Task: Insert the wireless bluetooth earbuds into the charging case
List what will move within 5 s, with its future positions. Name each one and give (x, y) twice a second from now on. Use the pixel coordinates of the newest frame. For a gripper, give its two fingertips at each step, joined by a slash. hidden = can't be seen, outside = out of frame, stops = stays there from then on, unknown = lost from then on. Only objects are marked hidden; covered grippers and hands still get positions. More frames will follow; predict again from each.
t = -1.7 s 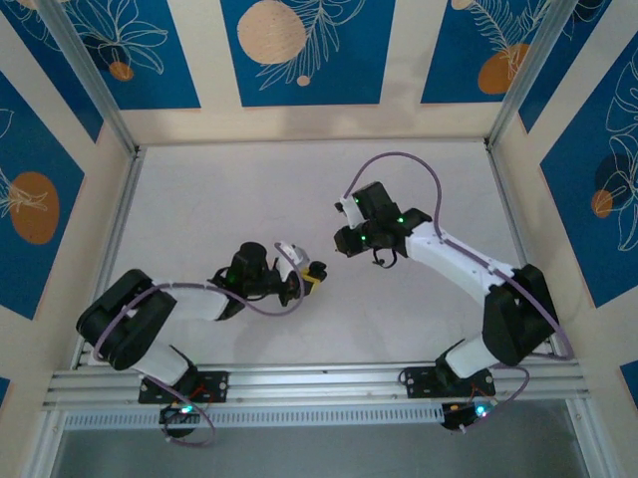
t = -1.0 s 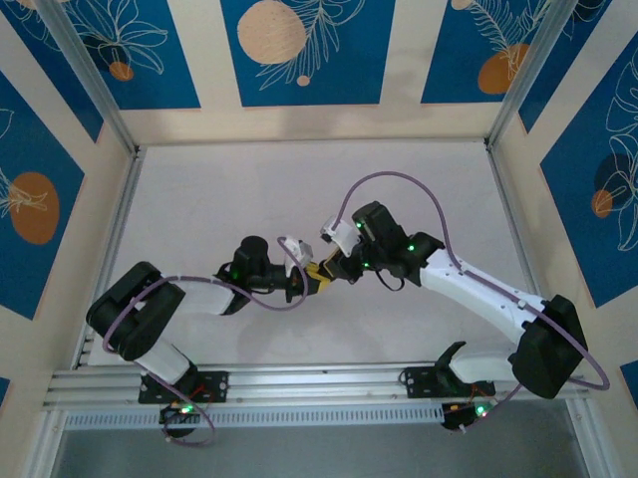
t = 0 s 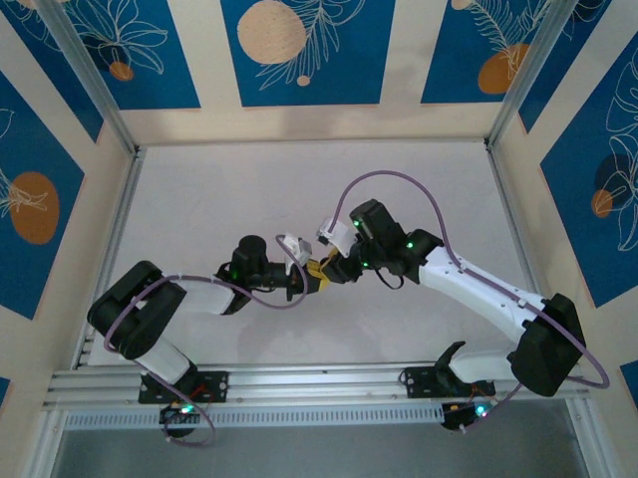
black charging case: (327, 268) (324, 272) (319, 271) (312, 268) (306, 269) (305, 270) (304, 271) (303, 273) (303, 274) (303, 276) (315, 265)
black earbud: hidden hidden (317, 275) (309, 272) (303, 273) (302, 274) (301, 275) (301, 276) (301, 278) (301, 279) (313, 267)
robot's left gripper: (329, 273)/(330, 277) (327, 275)/(328, 280) (320, 277)/(321, 281) (309, 271)/(311, 276) (303, 274)/(305, 278) (301, 274)/(303, 279) (301, 274)/(303, 279) (299, 275)/(301, 280) (299, 276)/(301, 281) (300, 280)/(302, 285) (314, 270)/(316, 274)
robot's right gripper: (324, 268)/(331, 257) (332, 253)/(341, 242) (336, 251)/(343, 245) (357, 246)/(368, 246) (370, 265)/(384, 268) (367, 256)/(380, 259) (366, 253)/(377, 254) (366, 256)/(376, 255) (370, 256)/(375, 256) (369, 258)/(373, 257) (352, 249)/(356, 248)

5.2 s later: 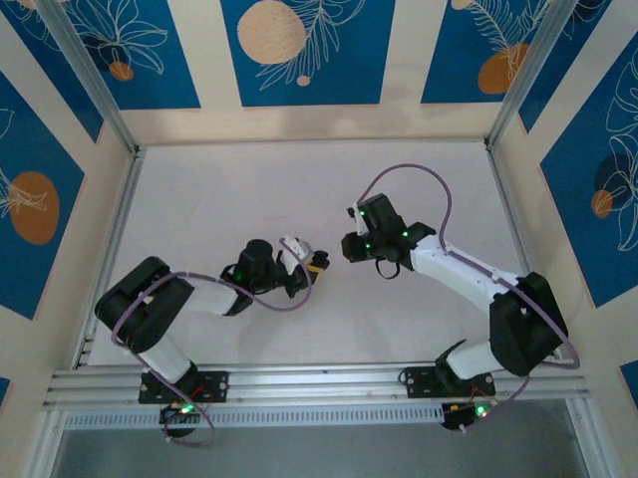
black charging case: (320, 260) (324, 256) (325, 252) (325, 250) (325, 249) (325, 248) (324, 248) (323, 247) (324, 248) (326, 251) (329, 255)
robot's left gripper: (319, 266)/(322, 270) (324, 262)/(326, 266) (326, 258)/(328, 262) (327, 256)/(329, 260) (328, 253)/(330, 257) (327, 253)/(329, 257) (326, 254)/(328, 258) (325, 254)/(327, 258) (325, 253)/(327, 258) (327, 256)/(329, 261) (332, 263)/(333, 267)
robot's right gripper: (346, 247)/(351, 246) (333, 242)/(337, 241) (328, 243)/(332, 242) (328, 244)/(332, 243) (326, 250)/(334, 246) (330, 244)/(344, 236) (331, 251)/(346, 243) (331, 254)/(346, 248) (337, 249)/(352, 245) (338, 247)/(353, 243) (331, 248)/(338, 244)

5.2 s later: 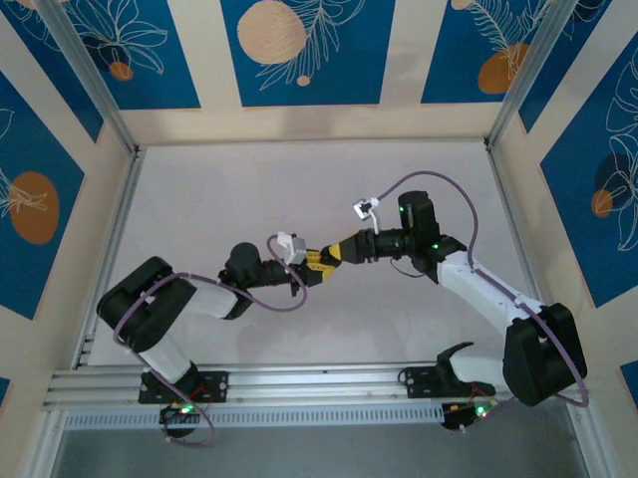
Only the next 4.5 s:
black charging case: (330, 256) (335, 245) (343, 253) (351, 261) (358, 268) stops
robot's left gripper: (332, 262)/(333, 267) (336, 250)/(338, 253) (338, 263)/(341, 263) (298, 264)/(322, 265) (200, 223)/(239, 224) (192, 242)/(227, 247) (179, 224)/(214, 223) (181, 226)/(216, 225) stops
robot's right gripper: (330, 250)/(335, 246) (350, 239)/(356, 237) (374, 239)/(383, 244) (380, 240)/(396, 247) (425, 227)/(458, 237) (425, 234)/(457, 239) (413, 223)/(443, 222) (418, 224)/(450, 225) (399, 225)/(429, 222) (399, 224)/(430, 222)

